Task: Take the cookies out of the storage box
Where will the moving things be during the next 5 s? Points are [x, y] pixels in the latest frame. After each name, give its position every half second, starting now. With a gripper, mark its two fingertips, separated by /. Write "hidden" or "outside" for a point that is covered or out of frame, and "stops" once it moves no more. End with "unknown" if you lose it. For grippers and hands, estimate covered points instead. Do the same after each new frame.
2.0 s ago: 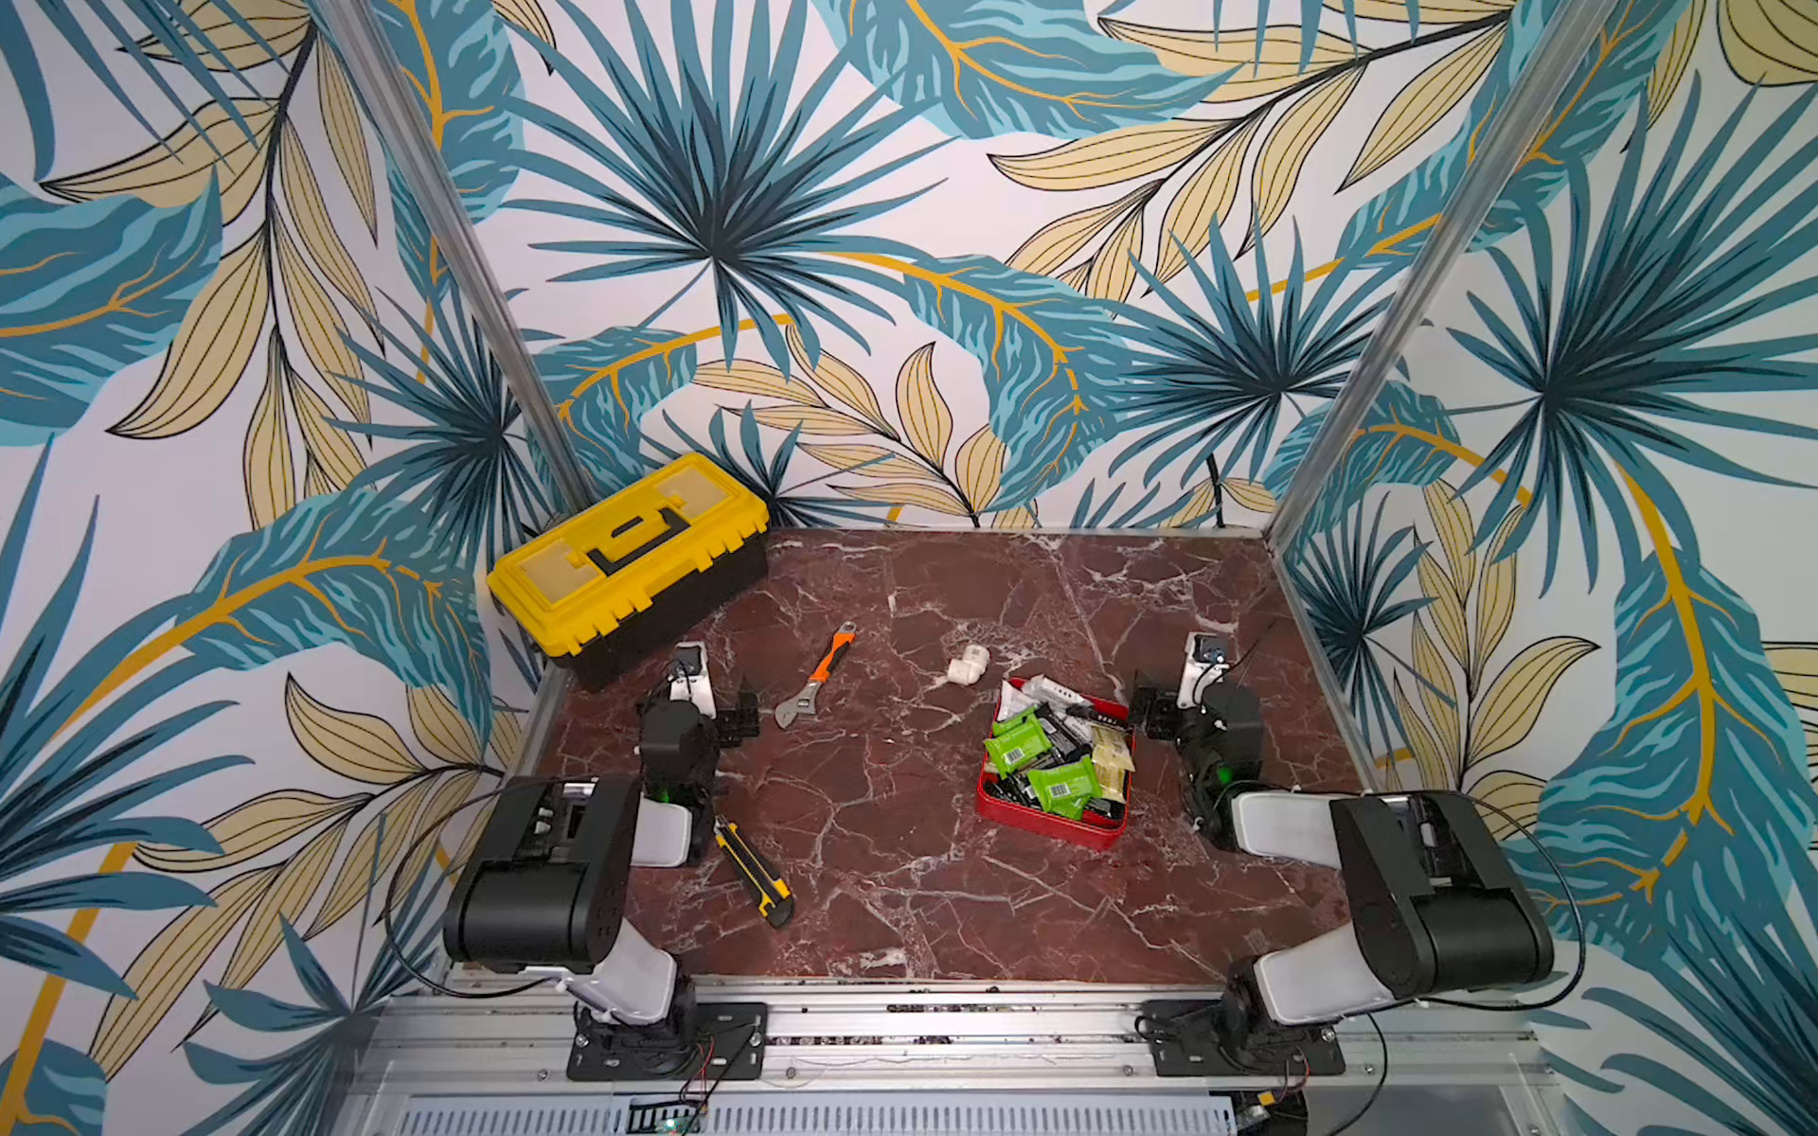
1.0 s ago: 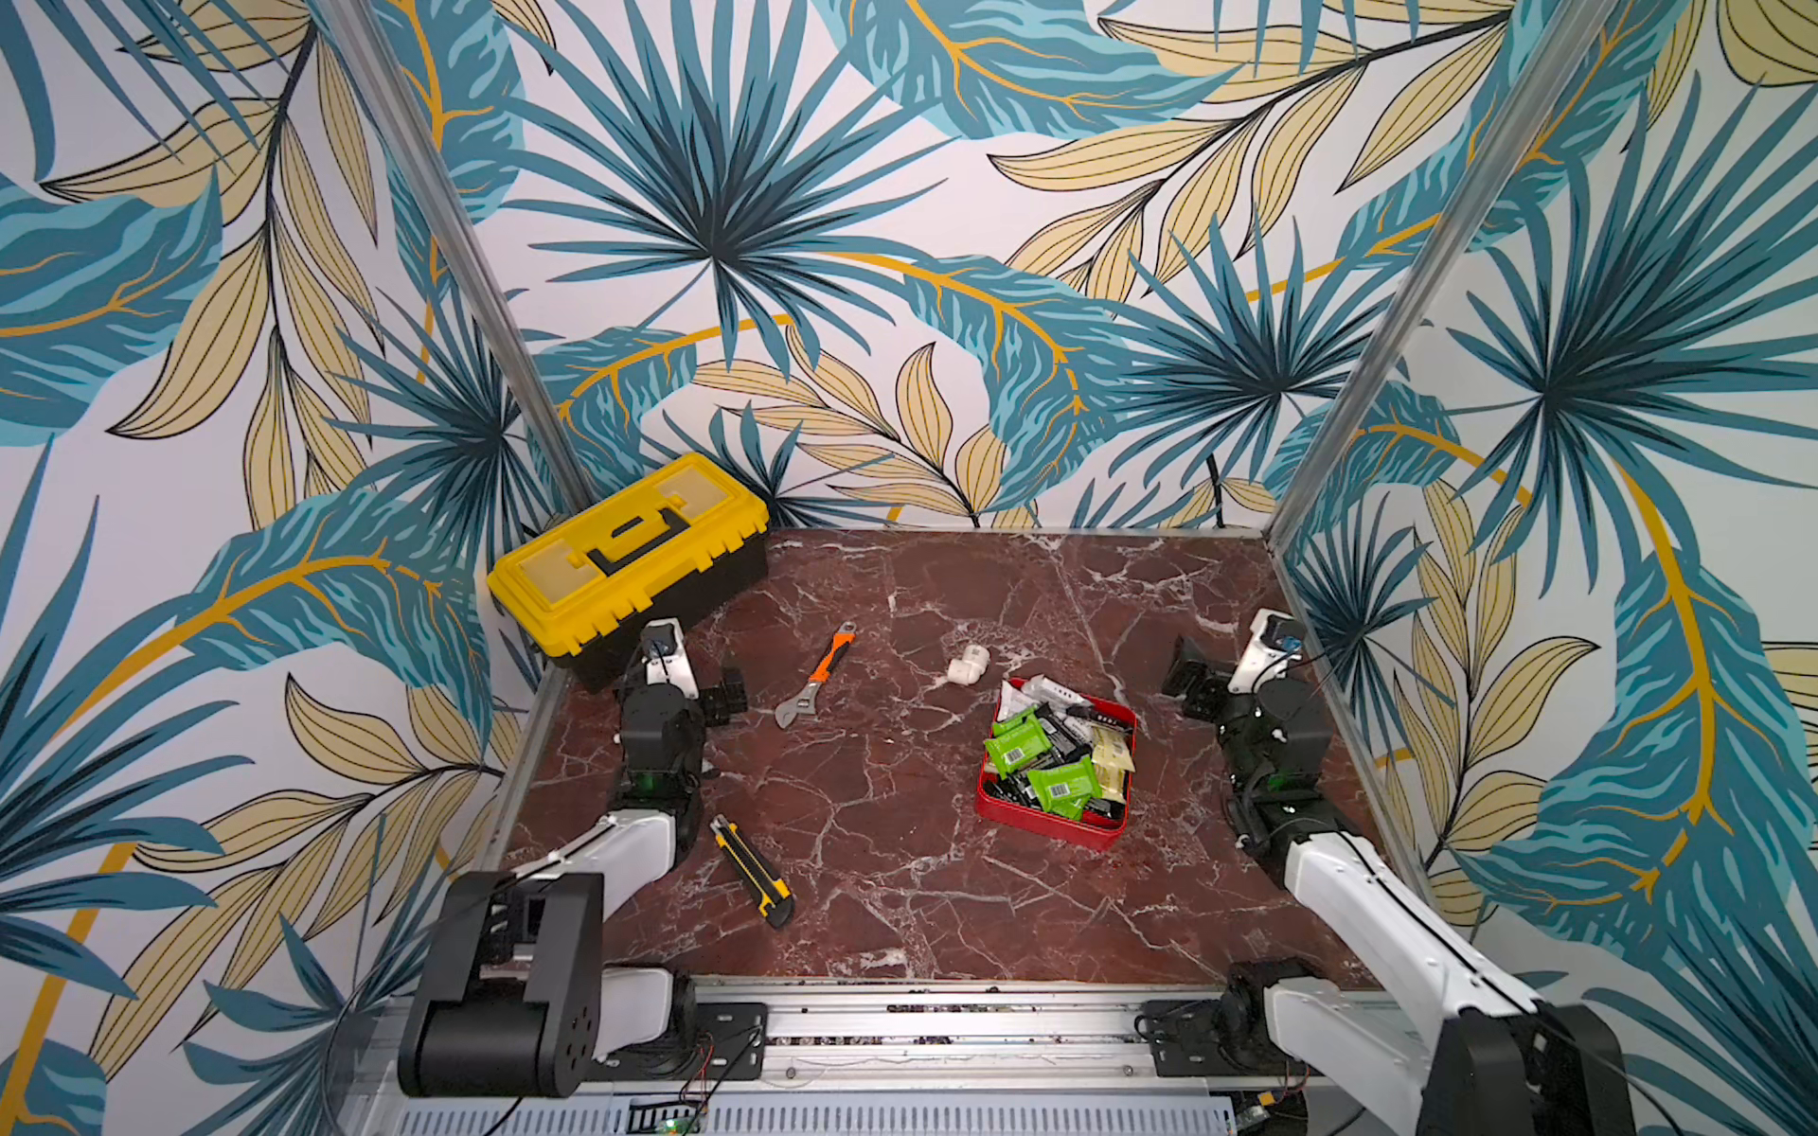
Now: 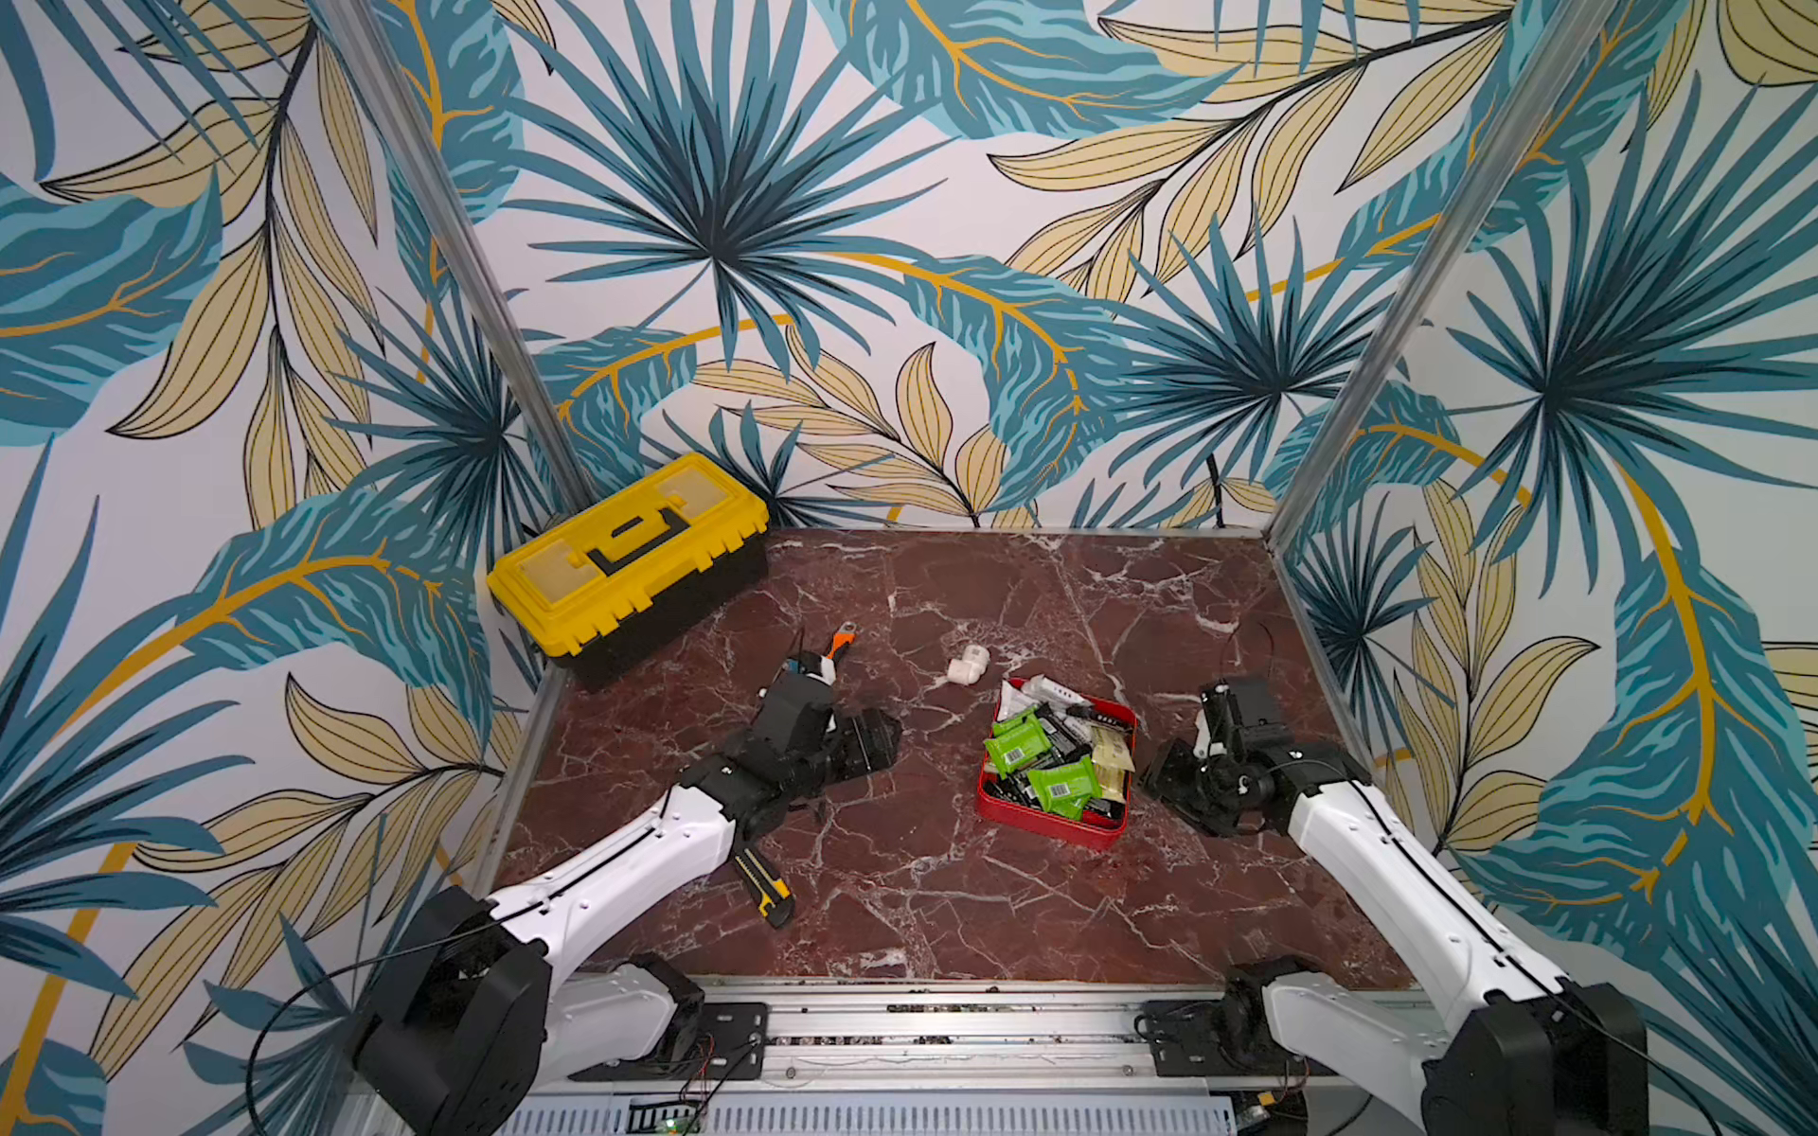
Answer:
green cookie packet: [1065, 784] [1065, 784] [1067, 780] [1078, 766] [1082, 761] [1082, 761] [1082, 761] [1082, 761] [1082, 763] [1072, 760] [968, 774]
robot's left gripper: [845, 745]/[899, 728] [873, 751]/[924, 737] [871, 749]/[923, 736] [891, 735]/[942, 726] [916, 728]/[965, 722] [893, 712]/[943, 696] [874, 719]/[923, 699] [872, 717]/[921, 695] [866, 717]/[915, 695] [852, 717]/[901, 693] [775, 779]/[821, 739]
robot's right gripper: [1136, 782]/[1166, 803] [1117, 790]/[1139, 800] [1125, 792]/[1130, 793] [1137, 768]/[1139, 768] [1130, 744]/[1166, 746] [1115, 728]/[1149, 765] [1081, 734]/[1110, 778] [1069, 744]/[1096, 783] [1071, 749]/[1089, 775] [1077, 734]/[1098, 757] [955, 753]/[983, 763]

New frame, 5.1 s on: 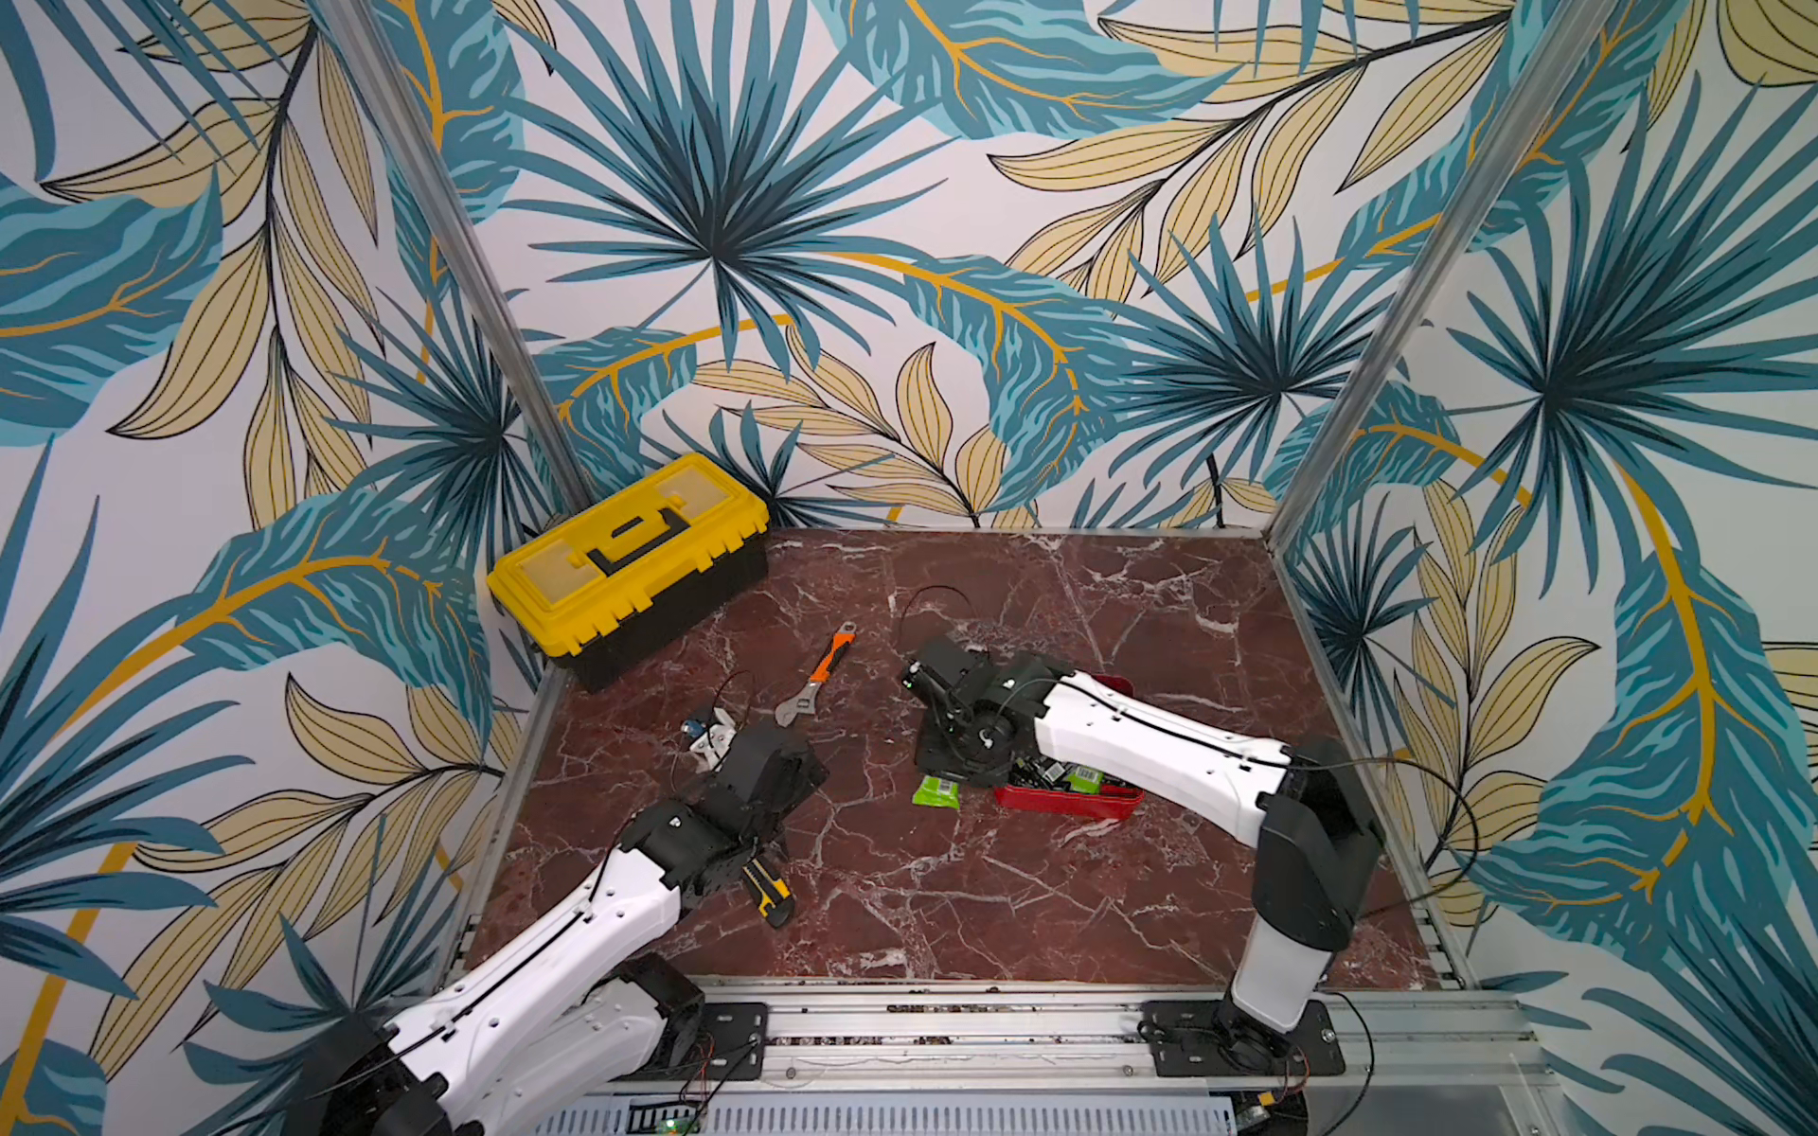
green cookie packet: [940, 778] [900, 802] [892, 812] [892, 812] [892, 812] [892, 812] [892, 812] hidden hidden hidden hidden
robot's left gripper: [761, 791]/[807, 749] [728, 825]/[774, 779] [743, 815]/[790, 775] [849, 755]/[901, 739] [1006, 730]/[1062, 767] [1039, 732]/[1081, 779] [1034, 749]/[1072, 791] [1050, 750]/[1079, 784] [1050, 745]/[1075, 775] [1052, 746]/[1071, 771] [1062, 721]/[1085, 745]
robot's right gripper: [926, 763]/[954, 770] [874, 792]/[901, 793] [874, 788]/[915, 788] [984, 719]/[1030, 723] [1134, 718]/[1180, 737] [1222, 740]/[1267, 769] [1235, 750]/[1281, 780] stops

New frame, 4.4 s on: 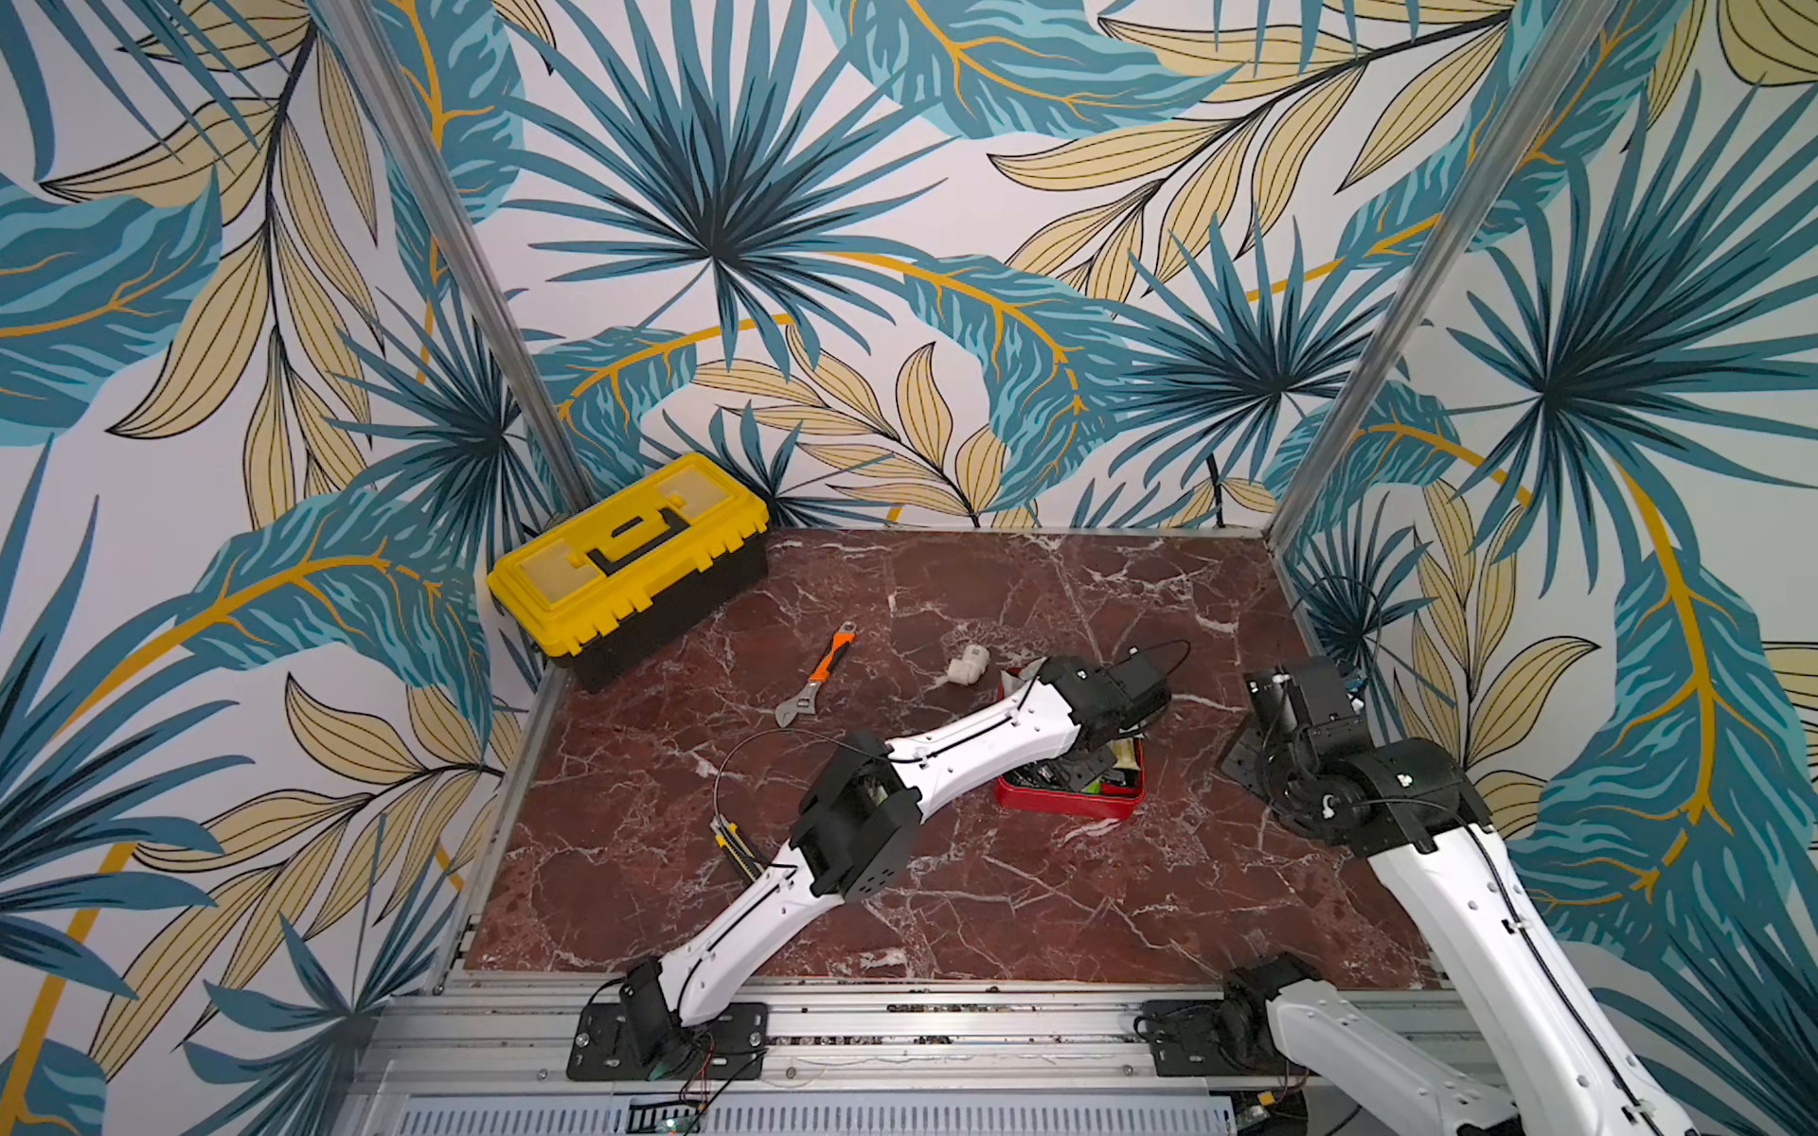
black cookie packet: hidden hidden [935, 738] [866, 777] [854, 807] stops
robot's left gripper: [1051, 746]/[1071, 770] [1060, 733]/[1082, 757] [969, 712]/[996, 728] [850, 765]/[881, 769] [838, 801]/[872, 802] [826, 779]/[872, 779] [818, 699]/[864, 682] [803, 695]/[848, 674] stops
robot's right gripper: [1236, 748]/[1282, 776] [1236, 748]/[1282, 776] [1215, 745]/[1261, 771] [1186, 739]/[1229, 763] [1179, 740]/[1220, 763] [1165, 740]/[1207, 765] [1064, 714]/[1102, 746] [1020, 707]/[1055, 739] stops

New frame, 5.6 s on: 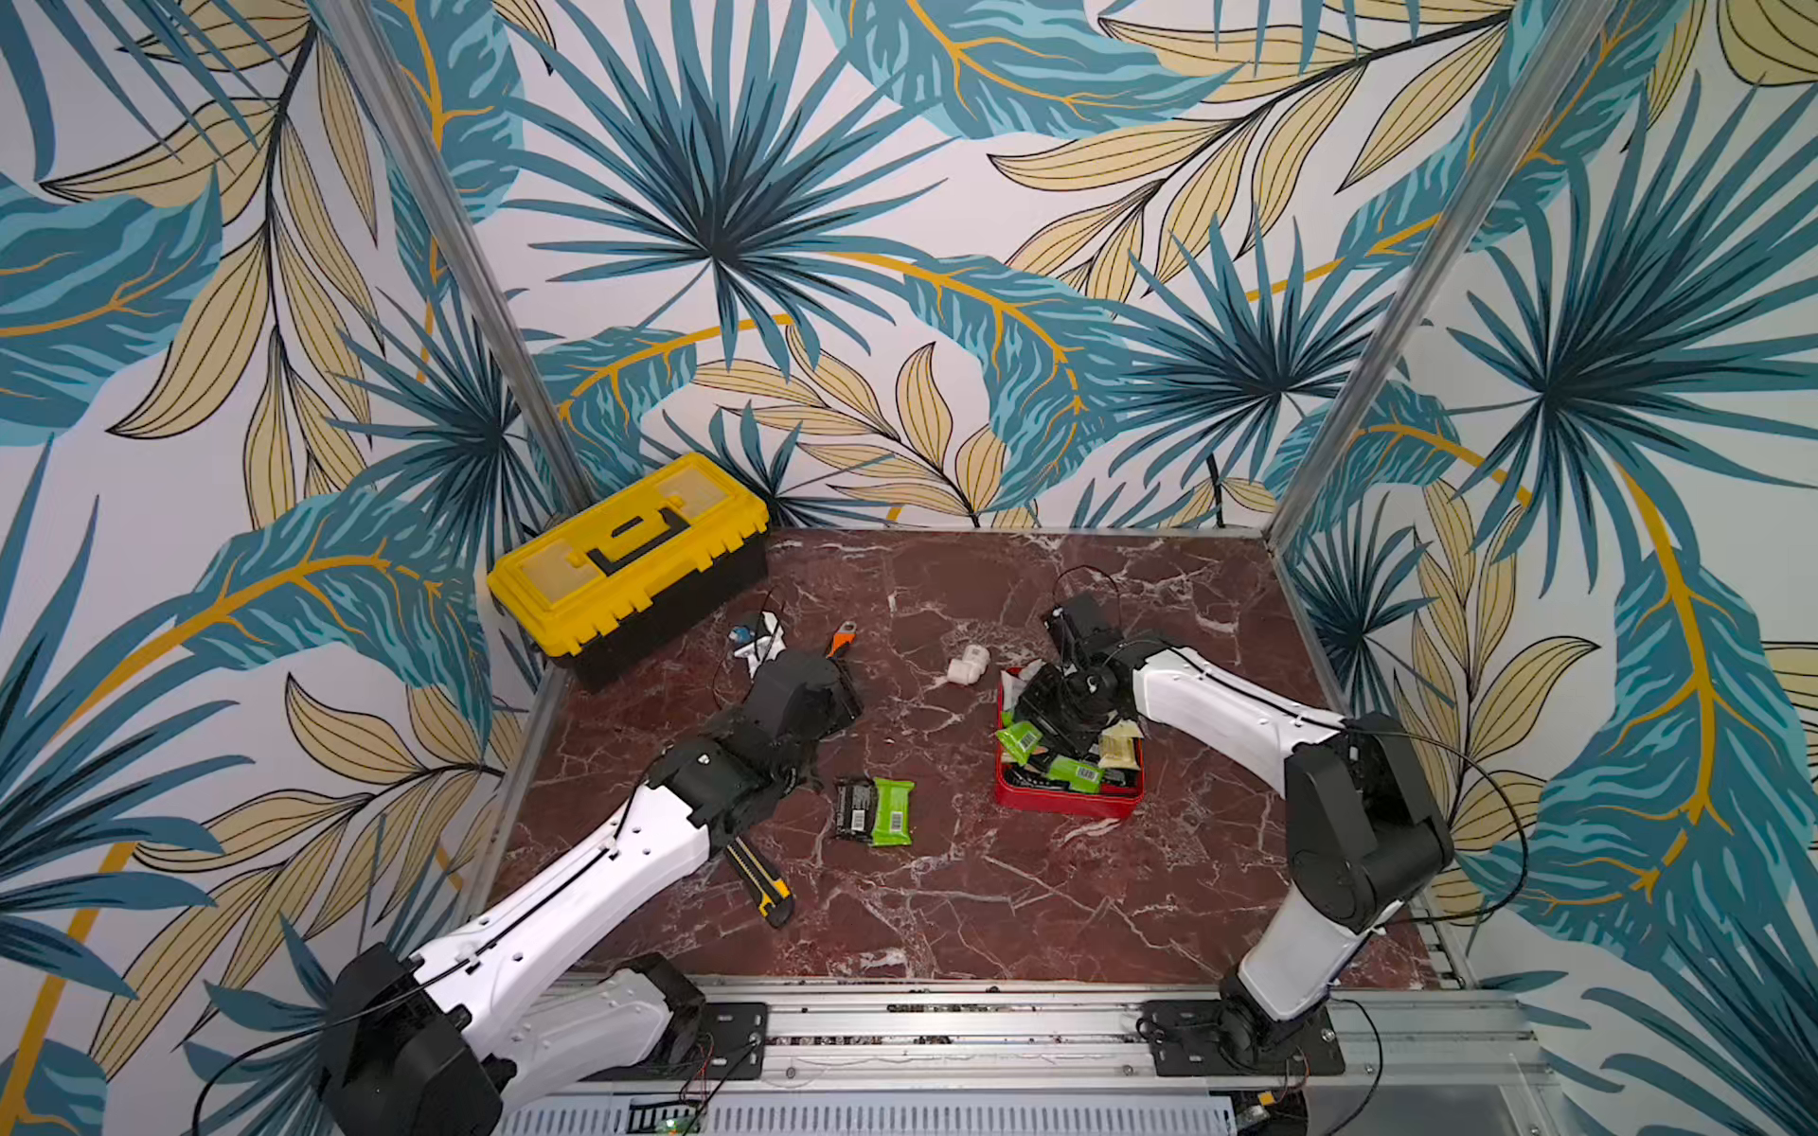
green cookie packet: [1028, 736] [1034, 730] [994, 753] [947, 797] [935, 804] stops
robot's left gripper: [799, 689]/[843, 667] [816, 685]/[861, 666] [778, 736]/[818, 711] [780, 735]/[820, 710] [778, 748]/[817, 722] [774, 757]/[814, 730] [834, 717]/[877, 704] [999, 714]/[1044, 730] [1025, 738]/[1067, 766] stops
robot's right gripper: [1016, 720]/[1037, 740] [1029, 712]/[1050, 732] [975, 735]/[1003, 746] [923, 790]/[951, 793] [919, 800]/[948, 800] [911, 805]/[952, 803] [972, 717]/[1020, 724] [1125, 697]/[1172, 722] [1192, 696]/[1239, 725] stops

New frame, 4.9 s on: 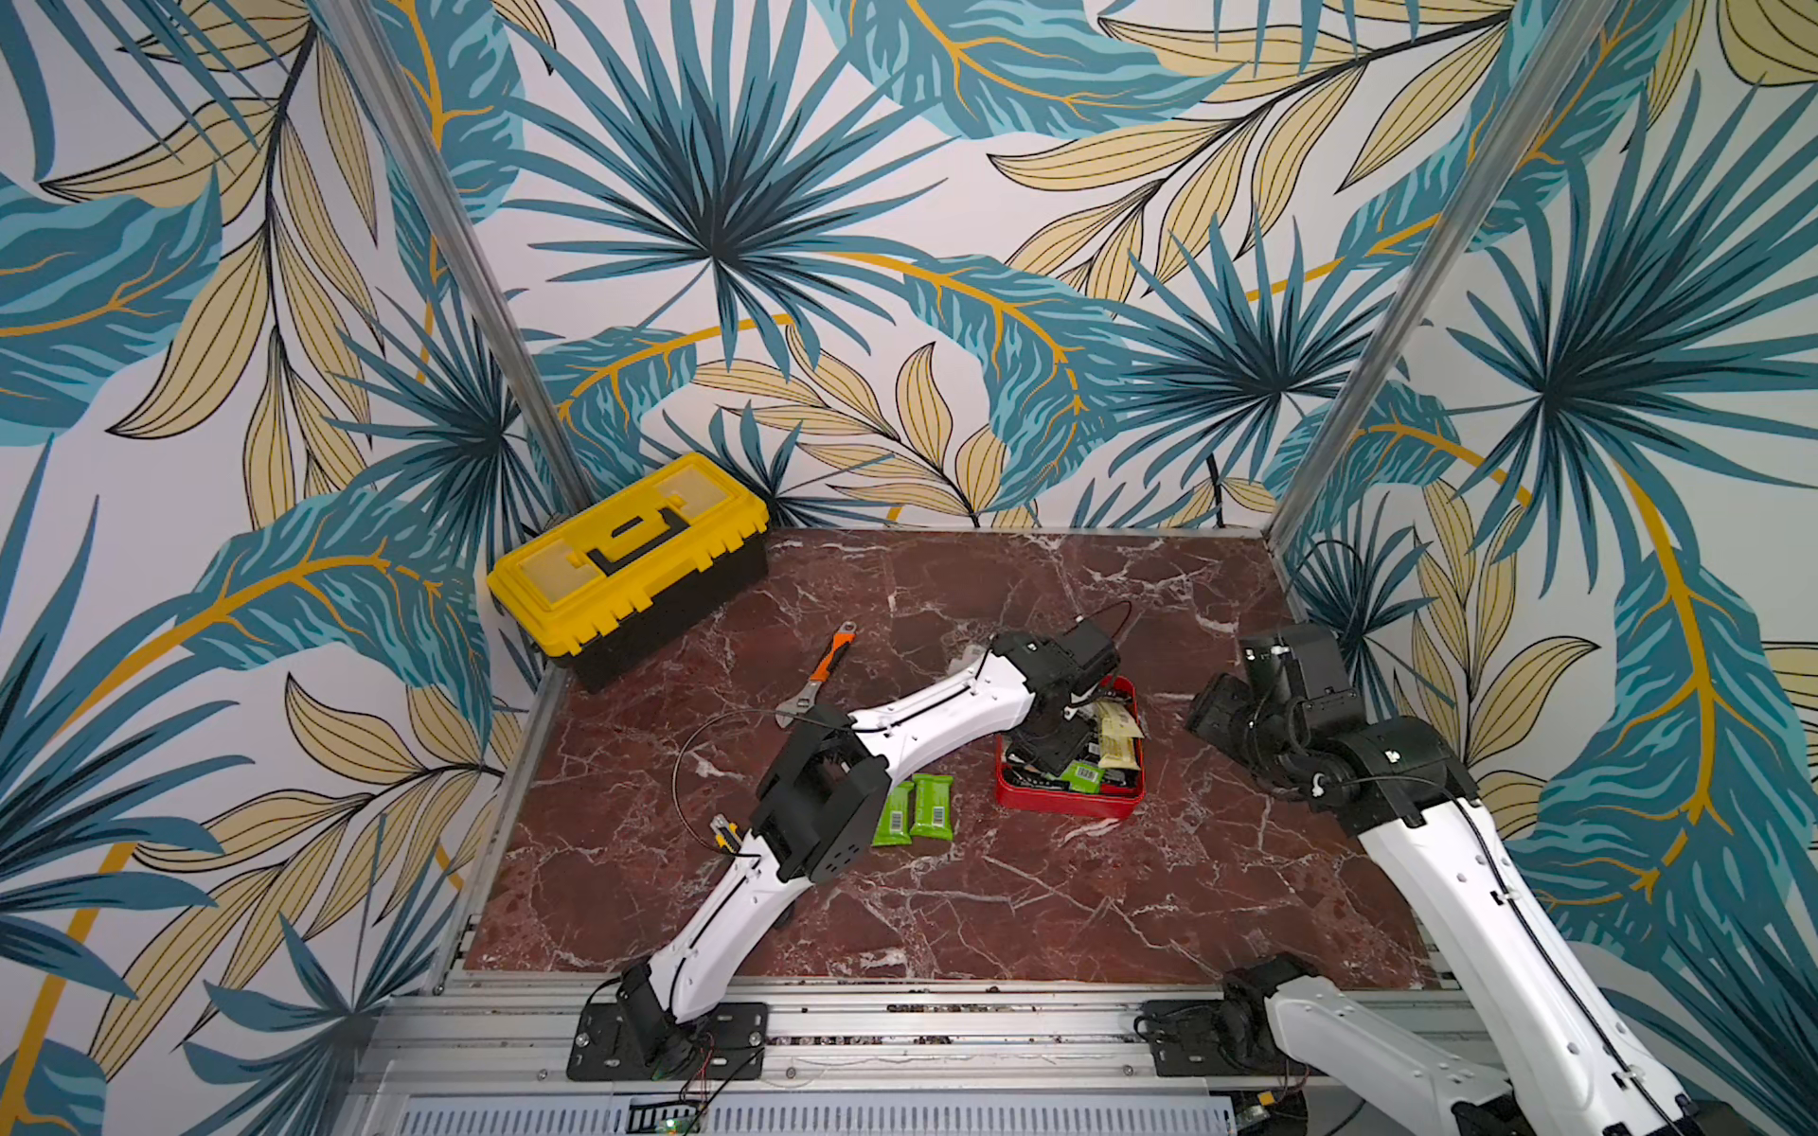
black packet with cookie picture: [1040, 755] [1040, 755] [1038, 751] [1034, 741] [960, 727] [945, 730] [930, 733] stops
robot's left gripper: [1027, 737]/[1062, 763] [1033, 743]/[1062, 765] [1034, 744]/[1059, 762] [1034, 722]/[1060, 738] [948, 716]/[977, 726] [909, 721]/[937, 725] [901, 743]/[939, 746] [897, 703]/[942, 702] [840, 675]/[884, 656] [804, 678]/[846, 652] [796, 677]/[838, 650]
robot's right gripper: [1194, 702]/[1243, 731] [1194, 702]/[1242, 731] [1194, 703]/[1242, 731] [1192, 702]/[1240, 730] [1177, 700]/[1224, 728] [1168, 697]/[1214, 724] [1160, 698]/[1206, 725] [1118, 693]/[1163, 711] [1064, 723]/[1103, 708] [1051, 721]/[1082, 699] [1043, 730]/[1071, 710]

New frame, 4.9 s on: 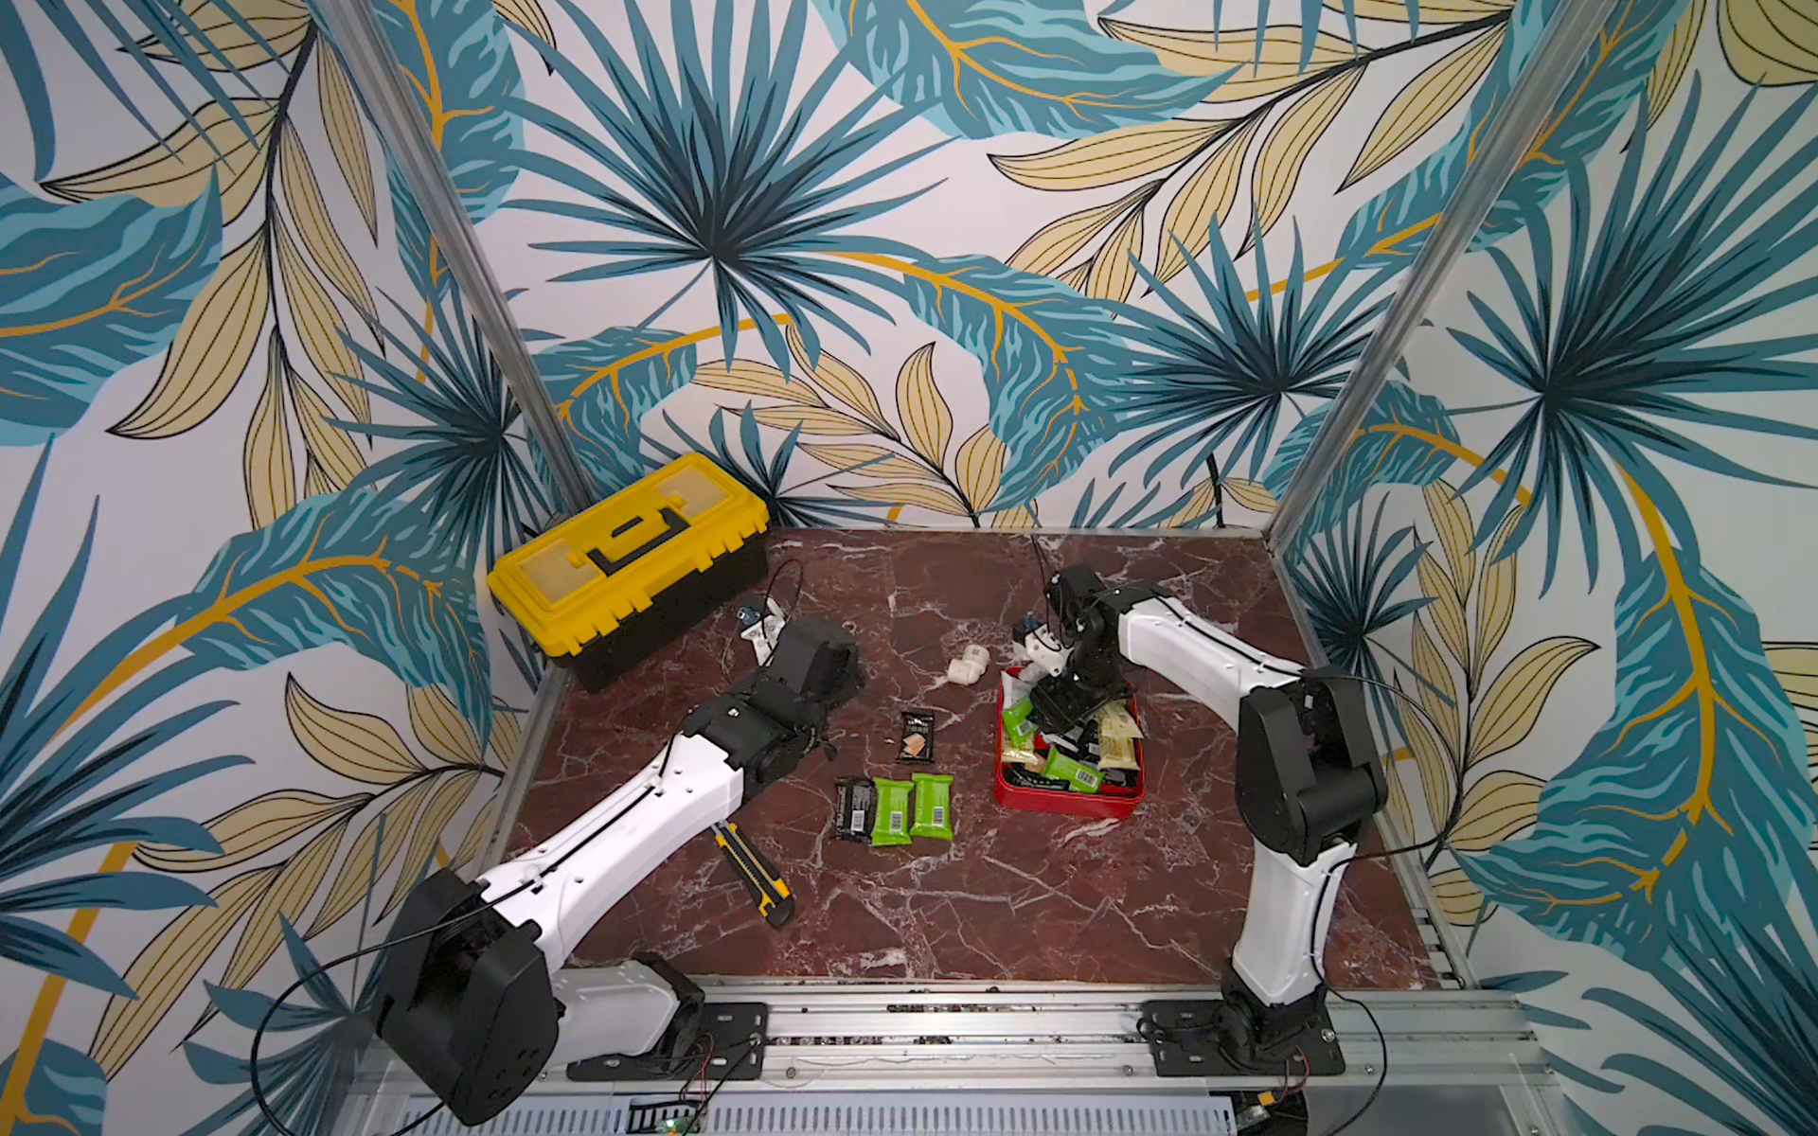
black cookie packet: [1060, 719] [1060, 719] [1047, 717] [1017, 713] [906, 734] [872, 733] stops
robot's left gripper: [798, 677]/[839, 650] [794, 676]/[835, 649] [792, 675]/[833, 648] [768, 684]/[808, 652] [710, 729]/[750, 693] [697, 749]/[741, 717] [701, 749]/[746, 718] [713, 739]/[758, 708] [737, 703]/[784, 677] [784, 705]/[821, 678] [871, 708]/[908, 686]
robot's right gripper: [1042, 729]/[1071, 709] [1042, 732]/[1065, 715] [1041, 723]/[1061, 708] [993, 717]/[1014, 701] [873, 737]/[899, 728] [852, 721]/[879, 726] [862, 731]/[889, 736] [855, 725]/[891, 730] [958, 683]/[998, 686] [1065, 700]/[1110, 697] [1023, 701]/[1064, 719]

